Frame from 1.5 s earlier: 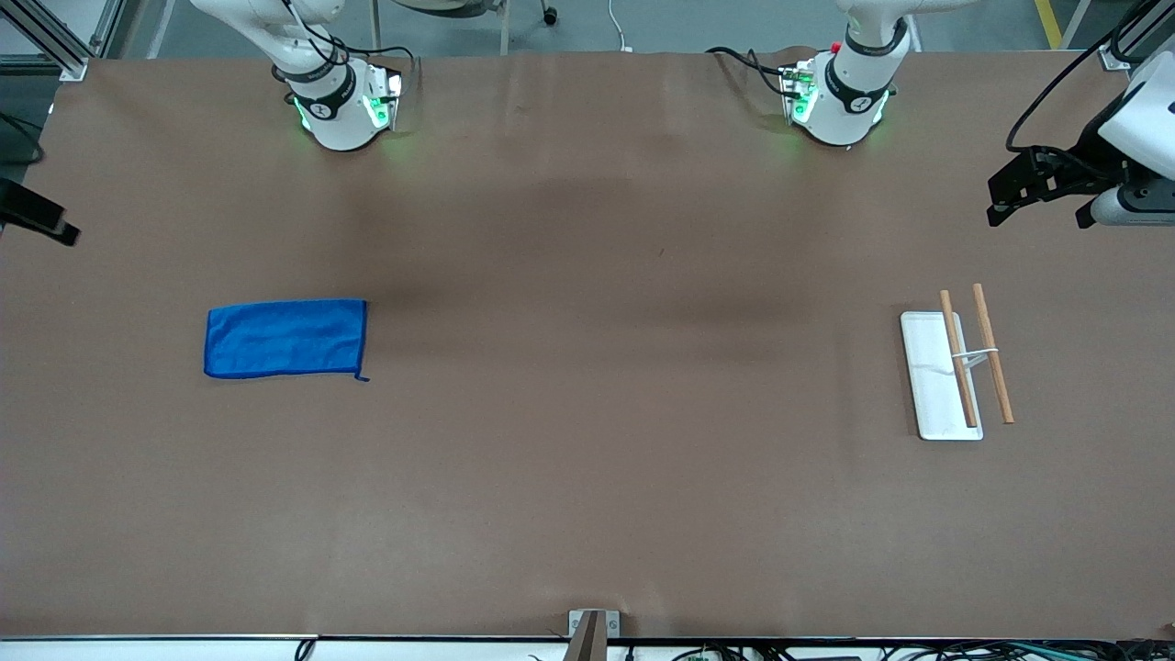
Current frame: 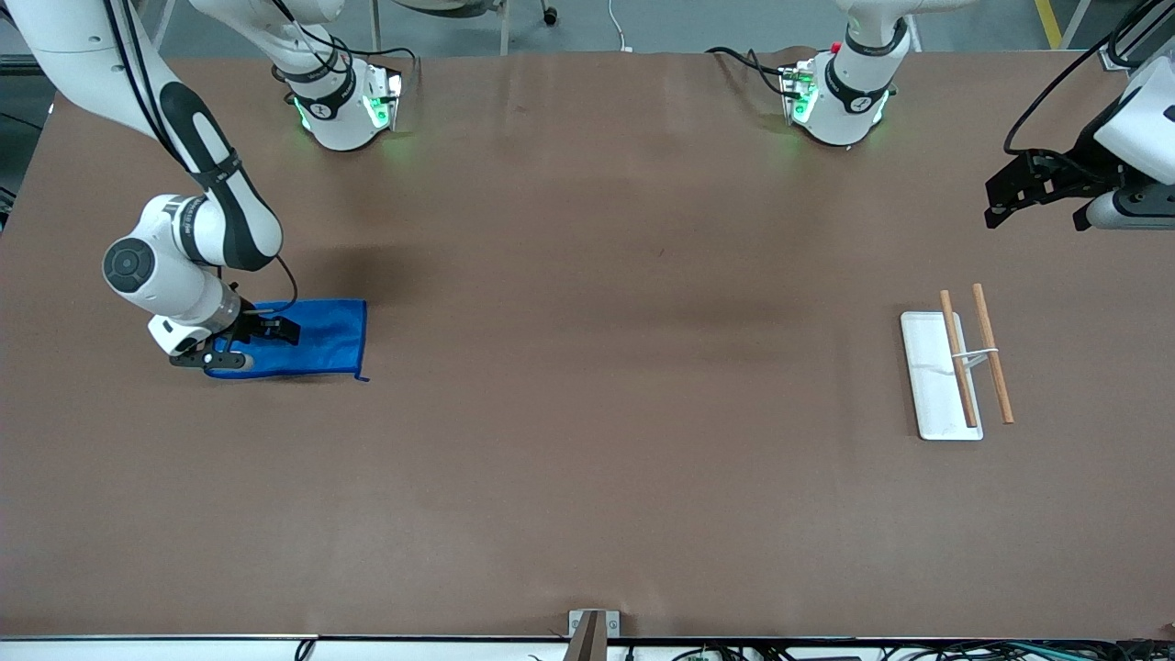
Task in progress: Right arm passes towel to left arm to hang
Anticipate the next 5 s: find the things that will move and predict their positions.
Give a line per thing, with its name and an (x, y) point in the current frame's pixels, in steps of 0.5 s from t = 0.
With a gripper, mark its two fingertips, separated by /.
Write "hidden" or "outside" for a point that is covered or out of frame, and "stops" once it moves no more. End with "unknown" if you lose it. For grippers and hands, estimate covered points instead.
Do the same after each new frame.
blue towel: (286, 338) (288, 337) (290, 336) (304, 338) (345, 343) (400, 345) (510, 336) (594, 315) (623, 304) (630, 303) (637, 304)
robot's left gripper: (990, 223)/(1070, 225) (989, 223)/(1070, 226) (985, 223)/(1064, 226) (945, 252)/(1012, 258) (916, 292)/(947, 307) (822, 299)/(822, 324) (735, 294)/(718, 318) (690, 310)/(668, 326) (664, 314)/(643, 325) (670, 317)/(650, 330) (670, 316)/(655, 324)
robot's right gripper: (246, 337)/(290, 338) (251, 336)/(293, 337) (267, 336)/(287, 336) (252, 327)/(254, 327) (267, 331)/(270, 331) (390, 343)/(391, 343) (503, 330)/(504, 330) (585, 304)/(586, 304) (614, 291)/(614, 291) stops

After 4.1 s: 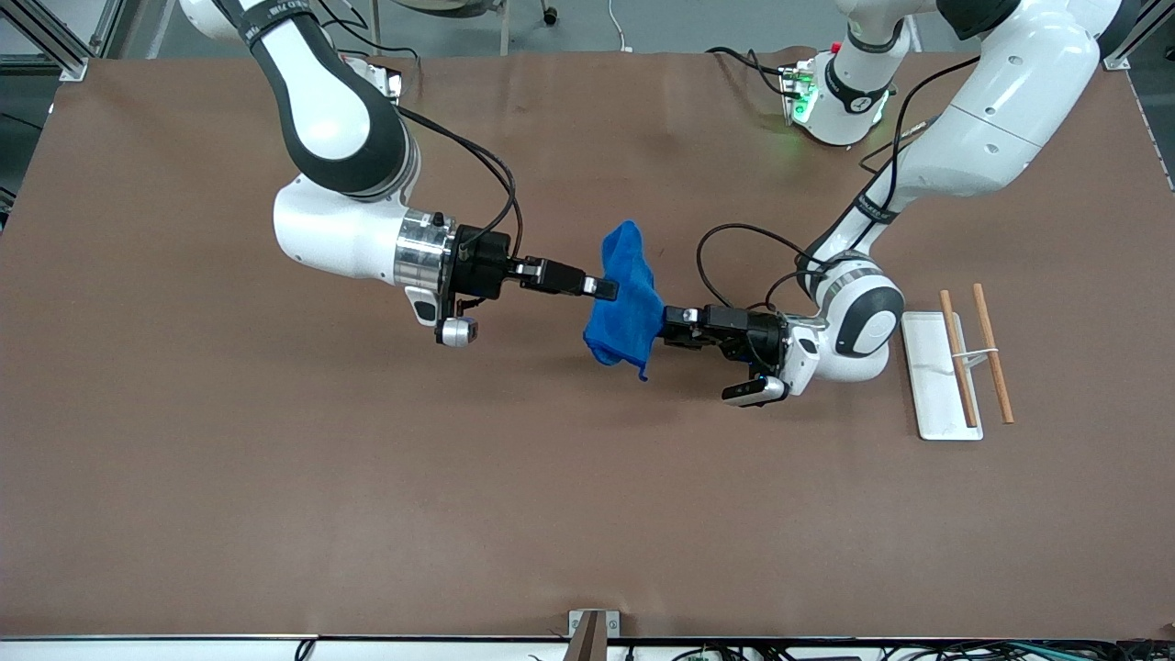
blue towel: (624, 303) (631, 303) (638, 305) (643, 307) (645, 308) (715, 340) (799, 335) (869, 333) (939, 338) (987, 342) (972, 346)
robot's left gripper: (664, 314)/(644, 326) (669, 317)/(649, 329) (672, 316)/(659, 324) (681, 319)/(669, 325) (680, 323)/(679, 324) (736, 317)/(735, 317) (843, 305)/(843, 305) (961, 313)/(962, 312) (1041, 327)/(1042, 327) (1076, 340)/(1077, 339) (1089, 346)/(1096, 344)
robot's right gripper: (614, 291)/(615, 291) (617, 290)/(618, 290) (620, 292)/(621, 292) (620, 293)/(621, 293) (620, 294)/(620, 294) (593, 314)/(601, 314) (458, 360)/(490, 360) (293, 372)/(339, 375) (112, 317)/(171, 326) outside/(54, 252) outside/(67, 250)

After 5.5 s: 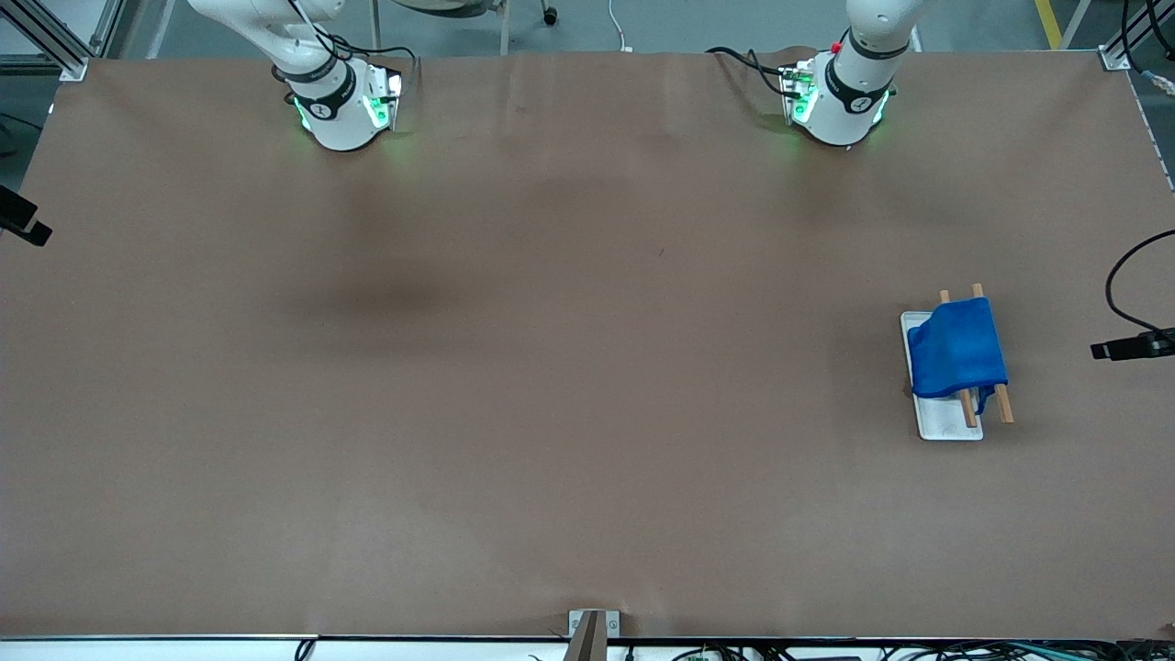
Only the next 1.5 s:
robot's left gripper: (1096, 352)/(1140, 344) (1133, 337)/outside (1093, 286)/(1172, 279) (1028, 238)/(1114, 239)

